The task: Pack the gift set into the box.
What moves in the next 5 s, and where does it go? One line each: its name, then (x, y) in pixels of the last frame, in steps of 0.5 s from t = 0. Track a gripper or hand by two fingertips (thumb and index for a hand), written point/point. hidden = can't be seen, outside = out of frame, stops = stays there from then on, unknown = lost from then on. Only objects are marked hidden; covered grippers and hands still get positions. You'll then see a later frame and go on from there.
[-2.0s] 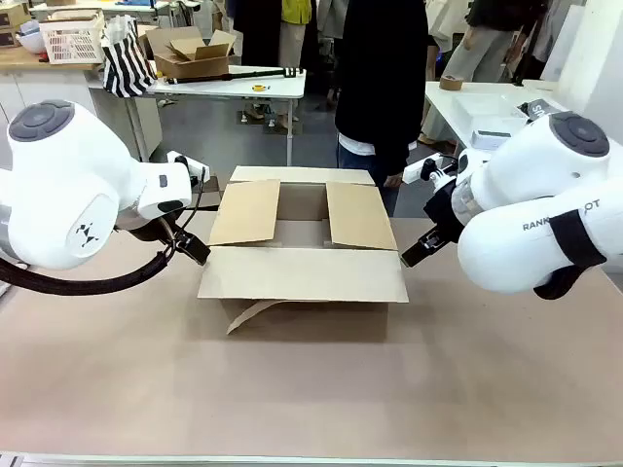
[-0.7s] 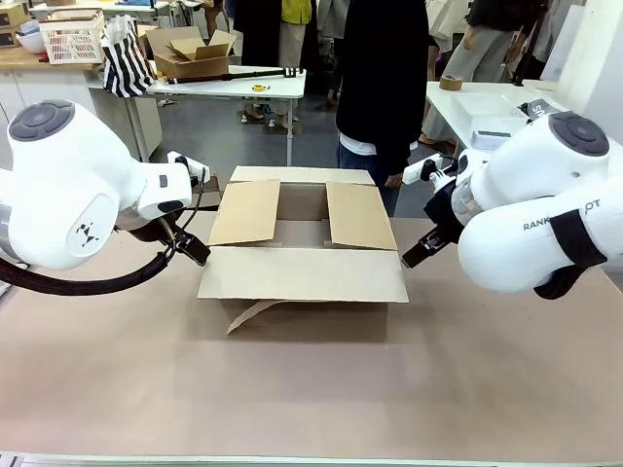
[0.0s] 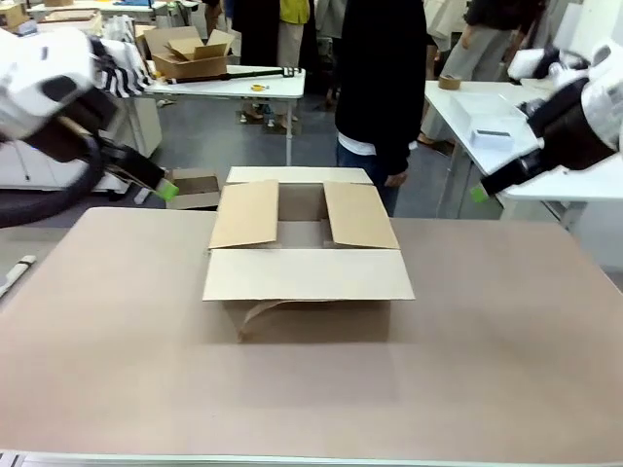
white digital clock: (493, 140) (493, 140) (493, 140) (493, 140) (493, 140) (492, 137) (492, 129) (491, 121) (491, 114) stops
hand on the left: (406, 178)/(396, 186) (407, 179)/(397, 187) (430, 168)/(425, 174) (459, 153)/(460, 159) (489, 139)/(494, 144) (505, 128)/(514, 132) (502, 122)/(511, 125) (499, 116)/(509, 119) (496, 111)/(506, 113) (496, 106)/(505, 108) (498, 103)/(507, 104)
robot's left gripper: (169, 192)/(134, 177) (187, 166)/(156, 166) (127, 67)/(126, 124) (130, 58)/(128, 117) (124, 60)/(121, 118) (223, 101)/(182, 130) (231, 104)/(188, 132) (237, 108)/(193, 133) (254, 133)/(205, 148) (311, 187)/(262, 186) (310, 222)/(268, 206)
robot's right gripper: (518, 182)/(478, 197) (517, 182)/(492, 175) (600, 161)/outside (581, 171)/(598, 124) (590, 170)/(608, 123) stops

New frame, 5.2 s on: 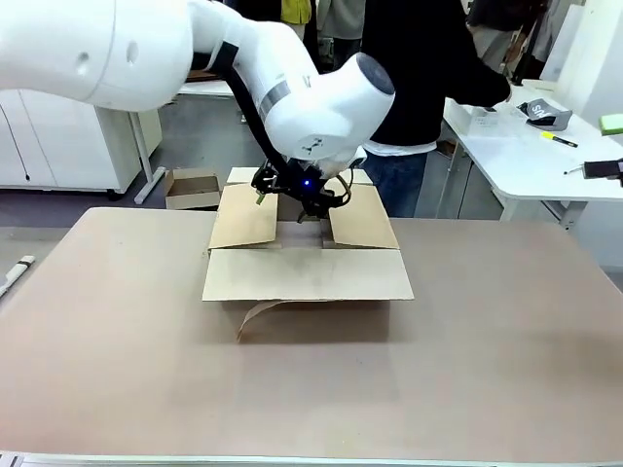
gray CAMPUS pencil pouch: (546, 115) (546, 115) (547, 115) (547, 115) (552, 104) (539, 77) (496, 77) (478, 99) (473, 111) hidden hidden
hand on the left: (499, 102)/(507, 103) (478, 120)/(478, 126) (460, 132)/(455, 141) (446, 135)/(440, 143) (442, 137)/(436, 145) (451, 136)/(445, 145) (455, 136)/(449, 146) (454, 137)/(448, 146) (452, 137)/(447, 145) outside outside
hand on the right: outside outside (488, 80)/(499, 81) (515, 102)/(526, 105) (538, 99)/(548, 100) (530, 67)/(541, 62) (493, 65)/(502, 60) (476, 86)/(485, 84) (470, 100)/(479, 98) outside outside
robot's left gripper: (301, 220)/(263, 202) (275, 215)/(241, 191) (265, 204)/(231, 180) (252, 177)/(215, 154) (232, 162)/(189, 147) (200, 173)/(153, 167) (198, 180)/(152, 188) (186, 190)/(142, 205) (190, 200)/(147, 217) stops
robot's right gripper: (590, 170)/(607, 124) (589, 170)/(607, 124) (589, 170)/(607, 124) (590, 170)/(607, 124) (590, 170)/(607, 124) (589, 170)/(607, 124) (589, 170)/(607, 124) (589, 170)/(607, 124) (589, 170)/(607, 124) (507, 172)/(502, 138) (389, 197)/(357, 198)

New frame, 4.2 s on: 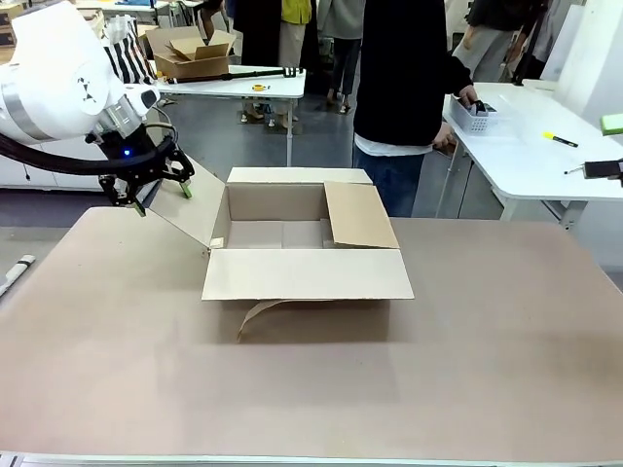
hand on the right: (468, 105)/(477, 103) outside outside outside outside outside outside (546, 134)/(567, 136) (541, 137)/(553, 140) outside outside
robot's right gripper: (586, 171)/(603, 125) (436, 178)/(414, 158) (391, 198)/(359, 202) (367, 196)/(331, 199) (357, 194)/(316, 203) (350, 199)/(311, 213) (366, 194)/(330, 212) (386, 172)/(347, 191) (418, 147)/(376, 166) (454, 164)/(409, 178) (453, 165)/(408, 179)

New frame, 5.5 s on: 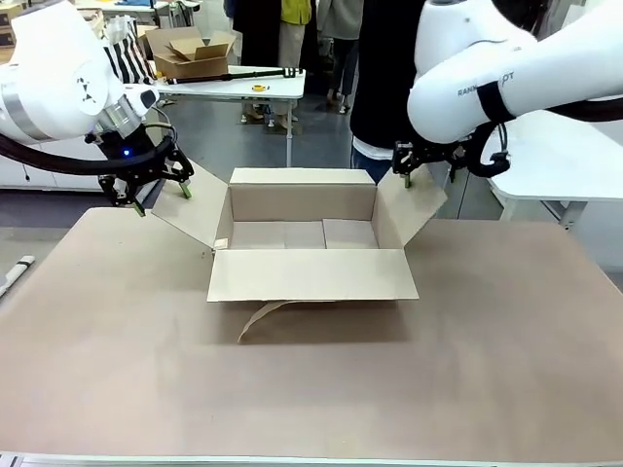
white plastic basket: hidden hidden hidden hidden hidden hidden (417, 121) (383, 122) (340, 129) (321, 163) (310, 214)
gray CAMPUS pencil pouch: hidden hidden hidden hidden hidden hidden (419, 116) (382, 117) (342, 121) (326, 155) (316, 207)
white digital clock: hidden hidden hidden hidden hidden hidden hidden (378, 131) (361, 139) (345, 176) (336, 229)
yellow and black highlighter: hidden hidden hidden hidden hidden hidden (414, 131) (366, 133) (309, 141) (283, 179) (266, 237)
white pen with black tip: hidden hidden hidden hidden hidden hidden hidden (336, 134) (312, 141) (287, 177) (271, 231)
hand on the left: outside outside outside outside outside outside (395, 109)/(389, 119) (345, 107)/(340, 117) (285, 111)/(277, 120) (260, 149)/(250, 160) (248, 208)/(235, 221)
hand on the right: outside outside outside outside outside outside outside (404, 110)/(414, 116) (392, 114)/(402, 122) (380, 150)/(391, 159) (372, 207)/(386, 214)
robot's right gripper: (452, 177)/(408, 181) (461, 194)/(419, 189) stops

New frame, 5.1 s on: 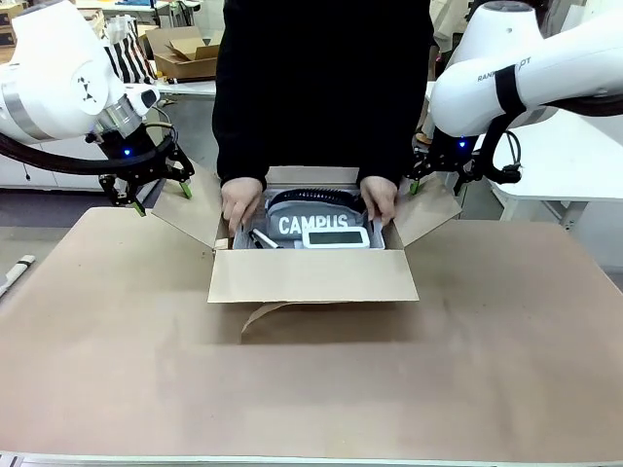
hand on the left: (245, 220)/(233, 233) (244, 227)/(232, 240) (284, 130)/(289, 145) outside outside outside outside outside outside outside outside
hand on the right: (371, 218)/(385, 225) (367, 227)/(381, 233) (359, 149)/(371, 154) outside outside outside outside (391, 207)/(396, 215) stops
robot's left gripper: (189, 197)/(146, 213) (189, 197)/(146, 213) (189, 197)/(146, 213) (189, 197)/(146, 213) (189, 197)/(146, 213) (189, 197)/(146, 213) (187, 170)/(143, 192) (78, 69)/(64, 131) (66, 76)/(58, 140) (64, 71)/(56, 135) (64, 72)/(55, 136)
robot's right gripper: (456, 192)/(414, 189) (456, 192)/(414, 189) (456, 192)/(414, 189) (456, 192)/(414, 189) (456, 192)/(414, 189) (456, 192)/(414, 189) (459, 171)/(417, 161) (467, 155)/(427, 138) (467, 155)/(427, 138) (470, 144)/(432, 117) (544, 113)/(541, 54)

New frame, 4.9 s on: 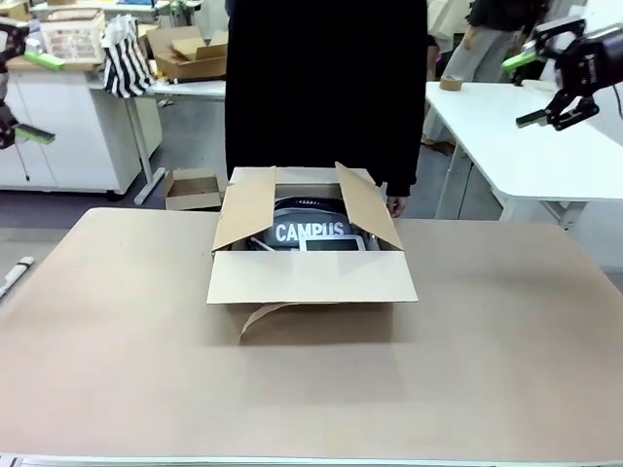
hand on the left: outside outside (229, 192)/(221, 207) (237, 194)/(228, 203) (245, 191)/(228, 201) (236, 198)/(212, 220) (224, 213)/(211, 239) (245, 216)/(237, 234) (239, 219)/(239, 242) (268, 215)/(261, 248) (274, 215)/(249, 248)
hand on the right: (388, 209)/(393, 217) (399, 208)/(405, 216) (403, 206)/(410, 214) (381, 200)/(387, 207) (365, 191)/(376, 202) (345, 184)/(360, 200) (324, 185)/(331, 198) (325, 185)/(331, 198) (316, 182)/(332, 195) (312, 183)/(331, 201) (329, 199)/(349, 211)
robot's right gripper: (519, 121)/(507, 67) (536, 114)/(533, 54) stops

